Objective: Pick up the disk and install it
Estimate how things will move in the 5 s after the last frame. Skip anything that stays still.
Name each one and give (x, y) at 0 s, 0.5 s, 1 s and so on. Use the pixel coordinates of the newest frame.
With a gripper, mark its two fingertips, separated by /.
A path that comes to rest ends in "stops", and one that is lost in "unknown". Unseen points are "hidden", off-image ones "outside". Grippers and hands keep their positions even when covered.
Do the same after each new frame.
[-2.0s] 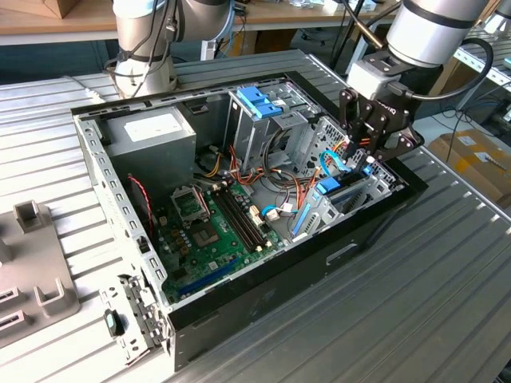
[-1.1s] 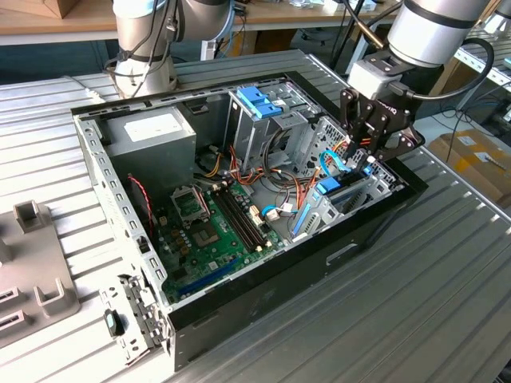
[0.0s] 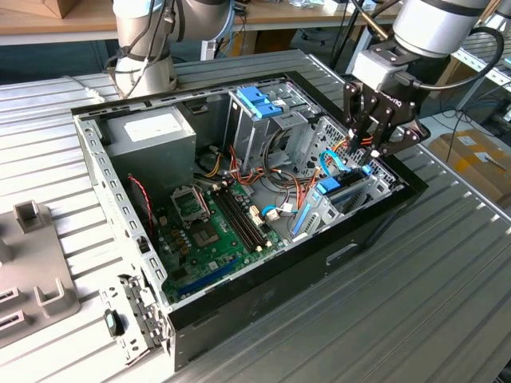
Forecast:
gripper: (354, 151)/(366, 161) (356, 148)/(368, 158) (356, 147)/(368, 158) (357, 146)/(369, 157) (359, 144)/(372, 155) (366, 142)/(378, 151) (370, 140)/(382, 149) (371, 139)/(384, 149) stops

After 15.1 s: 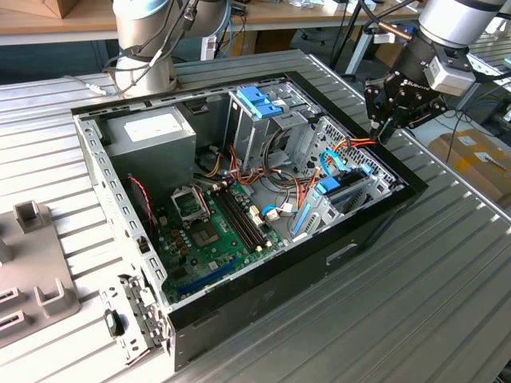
multicoloured SATA power cable: (357, 143) (357, 143) (357, 143) (358, 142) (358, 142) (358, 142) (358, 141) (358, 141) (358, 140) (350, 143) (344, 144)
gripper: (374, 135)/(384, 137) (374, 135)/(384, 137) (374, 135)/(384, 137) (374, 136)/(383, 137) (377, 136)/(381, 137) (377, 136)/(381, 137) (377, 136)/(381, 137) (378, 134)/(382, 135) (377, 135)/(380, 135) (370, 137)/(374, 138) (364, 139)/(368, 140)

